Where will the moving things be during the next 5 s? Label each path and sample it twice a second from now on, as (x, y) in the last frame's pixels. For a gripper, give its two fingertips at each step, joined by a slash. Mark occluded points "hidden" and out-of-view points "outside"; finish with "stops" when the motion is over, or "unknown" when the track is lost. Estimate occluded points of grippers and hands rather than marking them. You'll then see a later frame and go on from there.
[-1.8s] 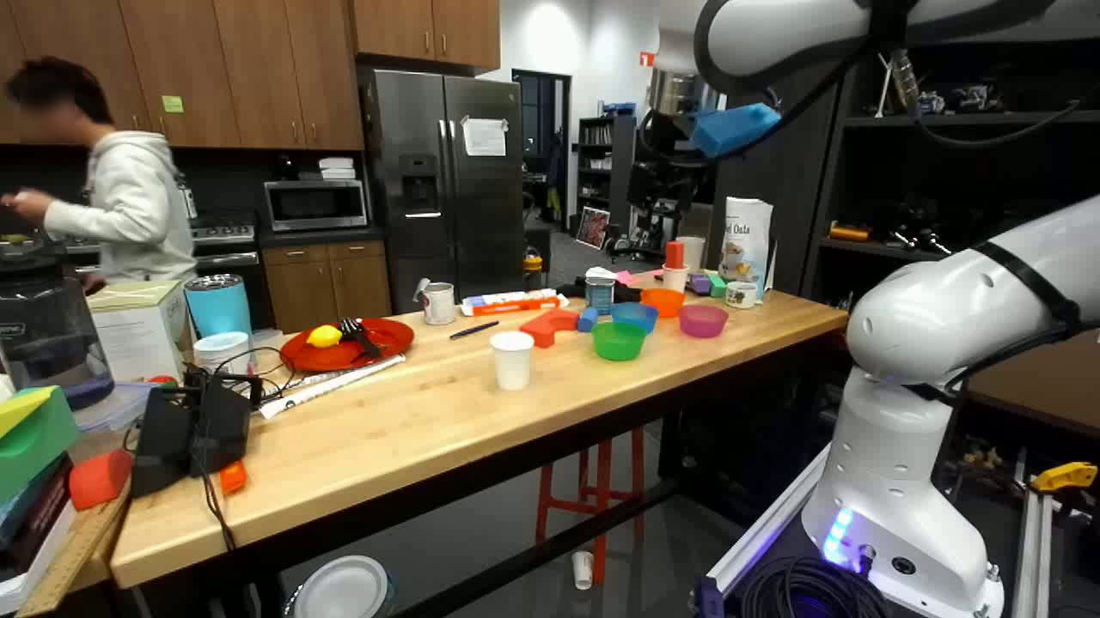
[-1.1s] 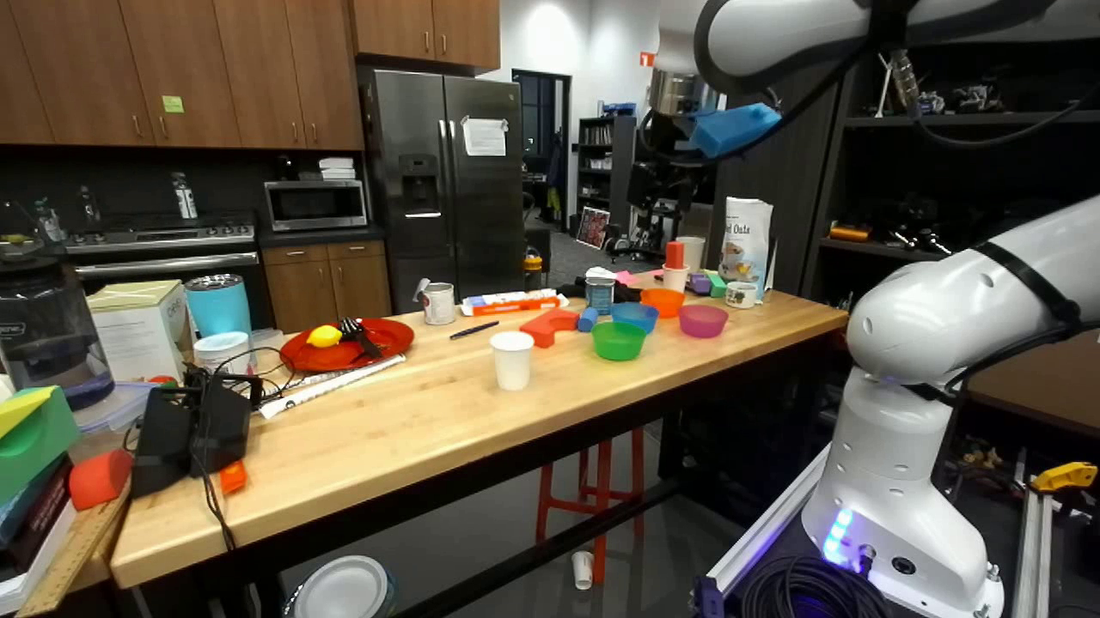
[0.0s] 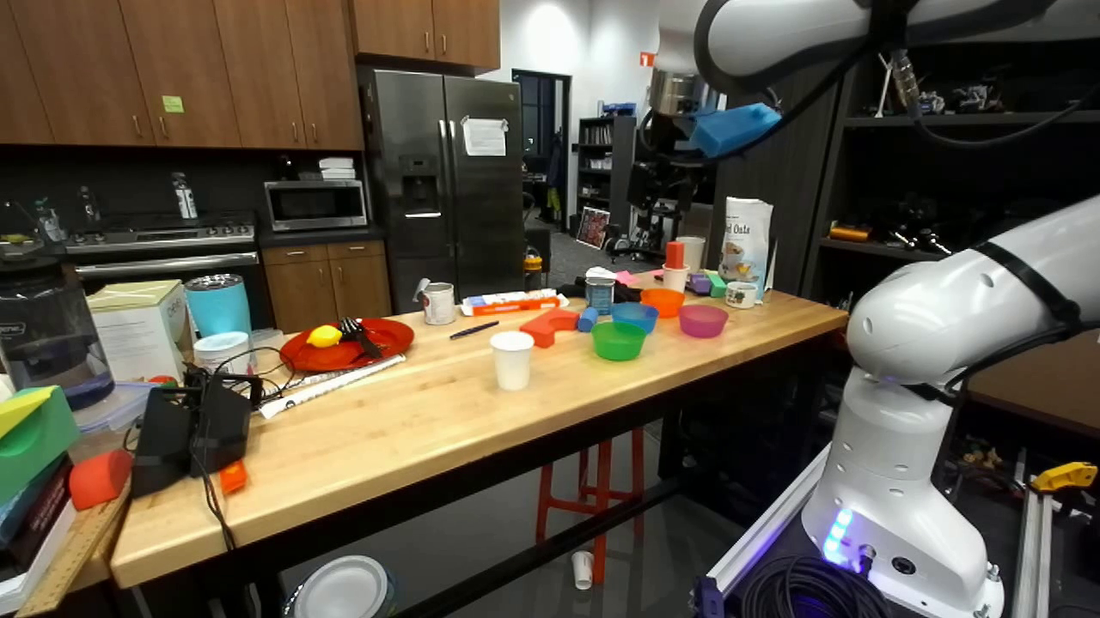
gripper: (680, 214)/(644, 231) (703, 244)/(664, 257) (710, 247)/(672, 257) (736, 244)/(696, 255) (748, 251)/(712, 262) (715, 249)/(687, 262) (689, 276)/(665, 286) (688, 296)/(663, 304) (684, 298)/(660, 306) (676, 288)/(651, 295) (651, 293)/(626, 292)

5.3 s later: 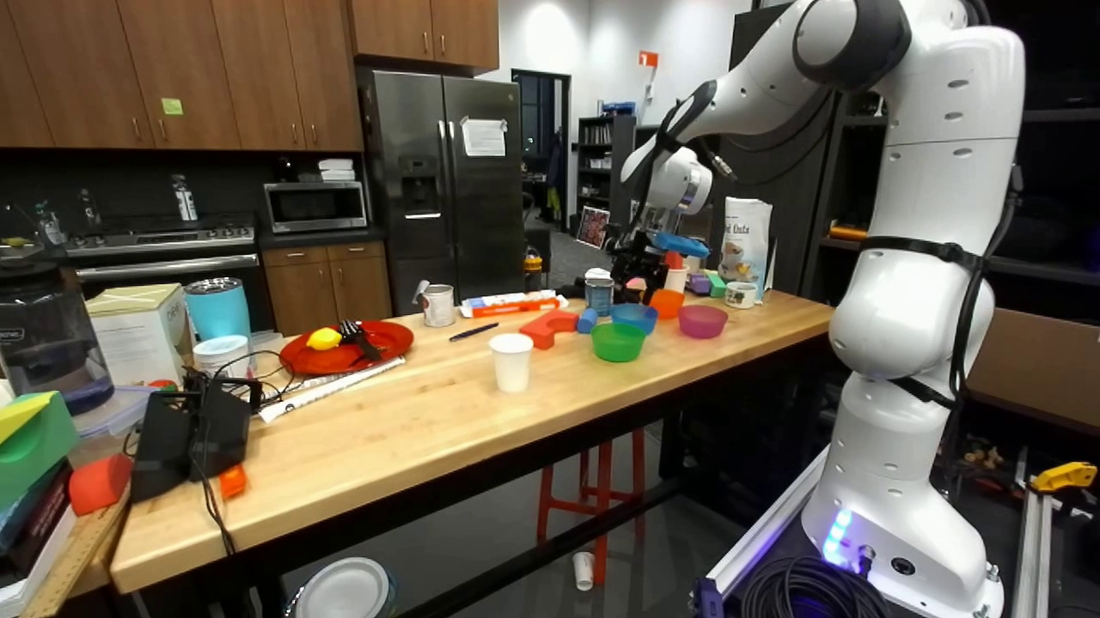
blue plastic bowl: (634, 318) (634, 318) (634, 319) (638, 319) (639, 319) (639, 319) (639, 319) (639, 319) (634, 316) (627, 306) (620, 292)
gripper: (644, 306)/(618, 302) (641, 311)/(619, 308) (635, 316)/(615, 313) (625, 319)/(617, 318) (619, 312)/(619, 312) (620, 313)/(614, 312) (626, 317)/(606, 313) (625, 323)/(607, 320) (616, 316)/(614, 316) (614, 300)/(613, 300) (611, 279)/(610, 279)

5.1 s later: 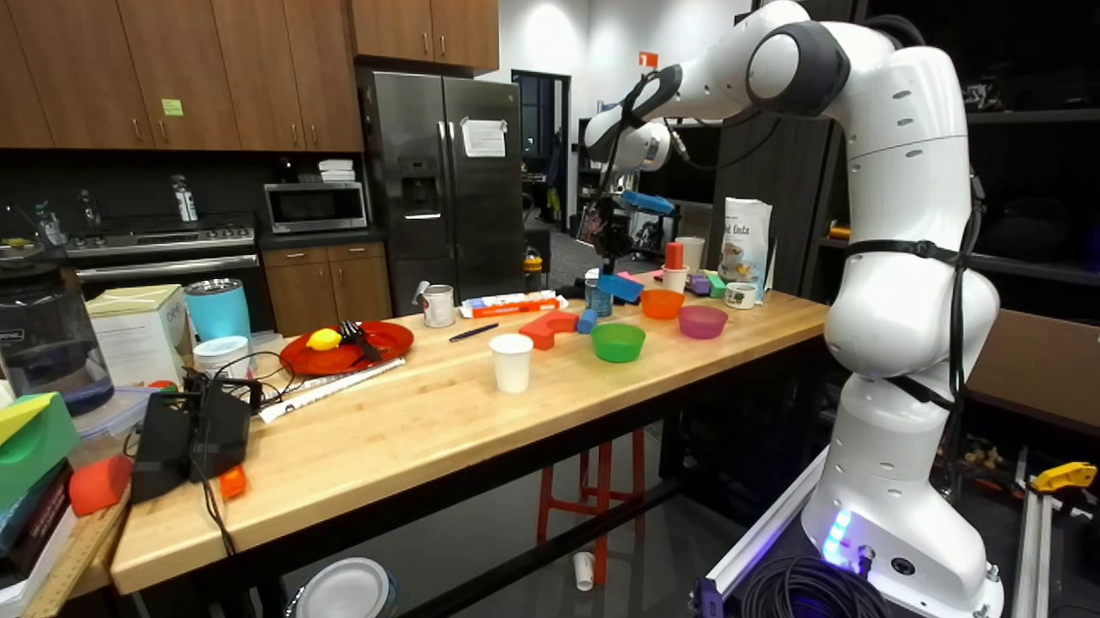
blue plastic bowl: (619, 288) (614, 282) (620, 276) (616, 281) (599, 294) (602, 304) (614, 303) (624, 302) (608, 314) stops
gripper: (609, 275)/(608, 275) (603, 269)/(602, 269) (612, 265)/(611, 265) (611, 268)/(610, 268) (587, 283)/(587, 283) (594, 296)/(593, 296) (603, 291)/(602, 291) (613, 291)/(612, 291) (596, 300)/(595, 300) (587, 313)/(586, 313) (596, 306)/(595, 306)

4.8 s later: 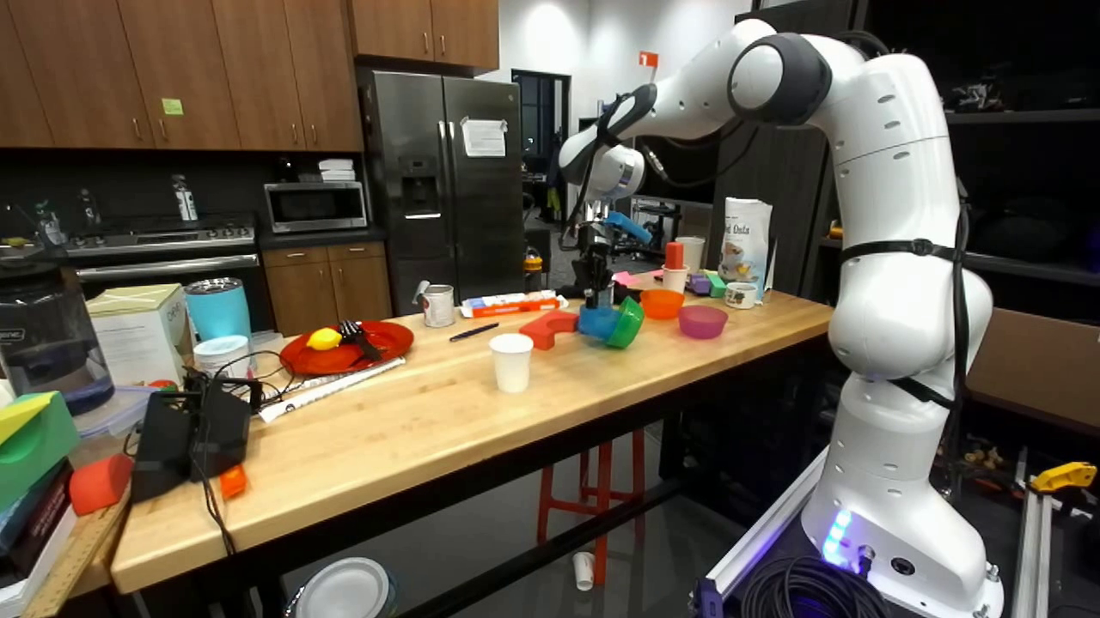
blue plastic bowl: (603, 324) (612, 313) (622, 302) (633, 292) (646, 302) (653, 305) (652, 306) (647, 308) (643, 309) (641, 324) (639, 336)
gripper: (593, 309)/(592, 309) (599, 302)/(598, 302) (610, 290)/(609, 290) (619, 281)/(618, 281) (629, 291)/(628, 291) (635, 297)/(633, 297) (638, 298)/(637, 298) (634, 298)/(633, 298) (625, 301)/(624, 301) (631, 294)/(617, 298) (636, 285)/(607, 294)

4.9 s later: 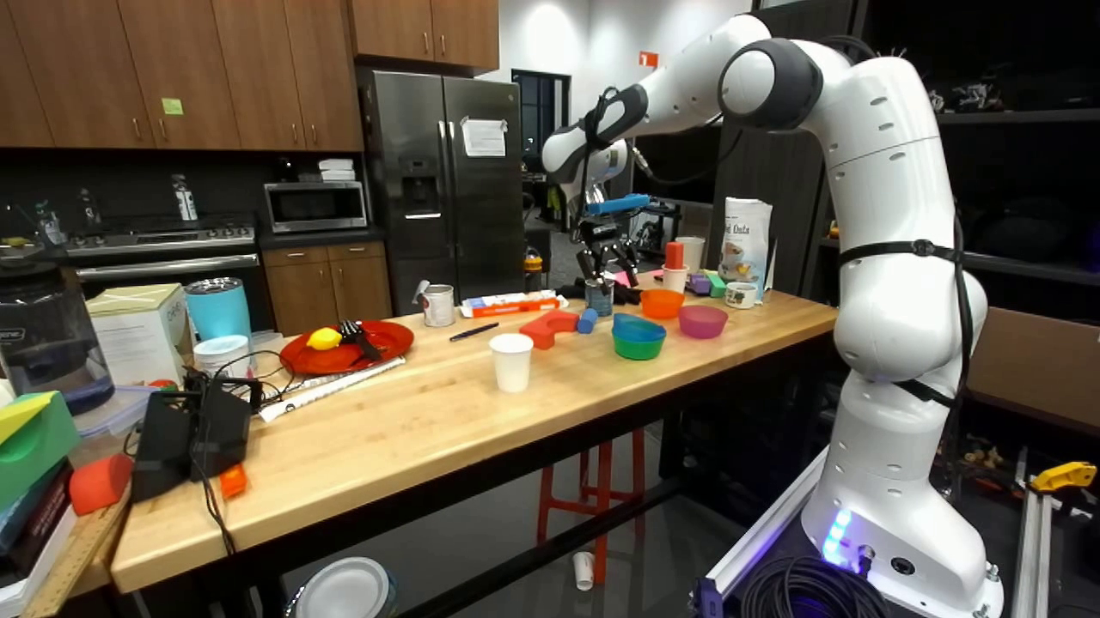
gripper: (635, 288)/(610, 295) (632, 286)/(604, 294) (626, 287)/(598, 295) (626, 287)/(599, 296) (633, 281)/(606, 289) (636, 276)/(608, 284) (638, 281)/(610, 289) (643, 301)/(612, 308) (642, 307)/(609, 317) (645, 304)/(611, 320) (645, 314)/(613, 331)

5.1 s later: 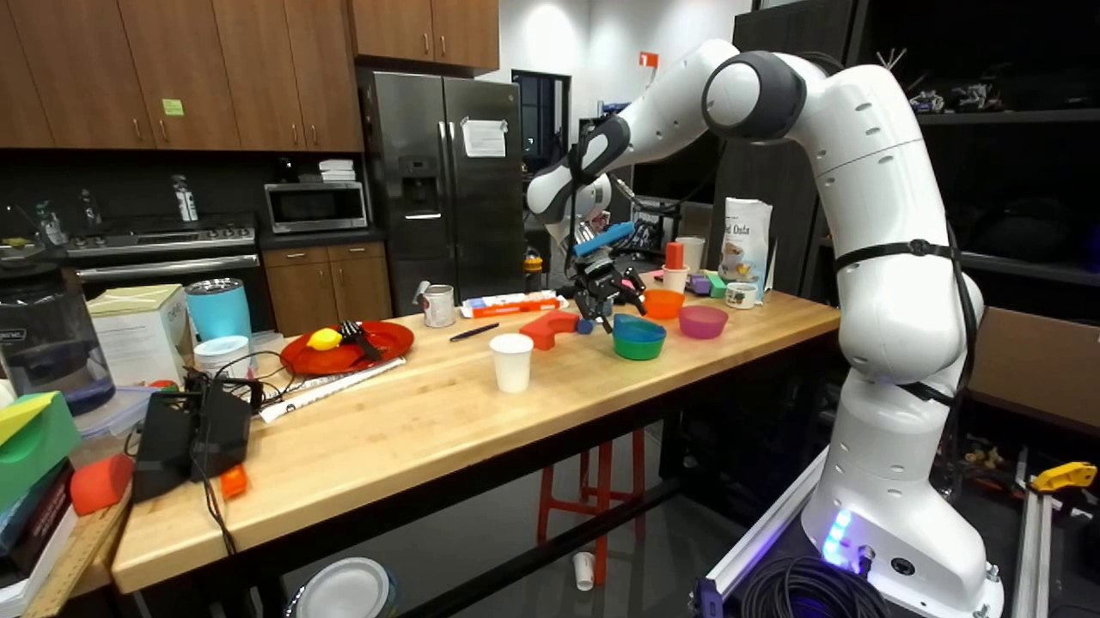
blue plastic bowl: (639, 336) (642, 335) (647, 326) (647, 332) (646, 338) (646, 338) (651, 329) (656, 317) (657, 318) (654, 334) (653, 338)
gripper: (645, 315)/(613, 332) (637, 327)/(623, 334) (630, 332)/(629, 333) (634, 329)/(629, 331) (643, 329)/(621, 342) (645, 325)/(617, 342) (639, 329)/(630, 335) (638, 324)/(636, 325) (640, 319)/(639, 320) (647, 315)/(633, 324) (655, 305)/(624, 325)

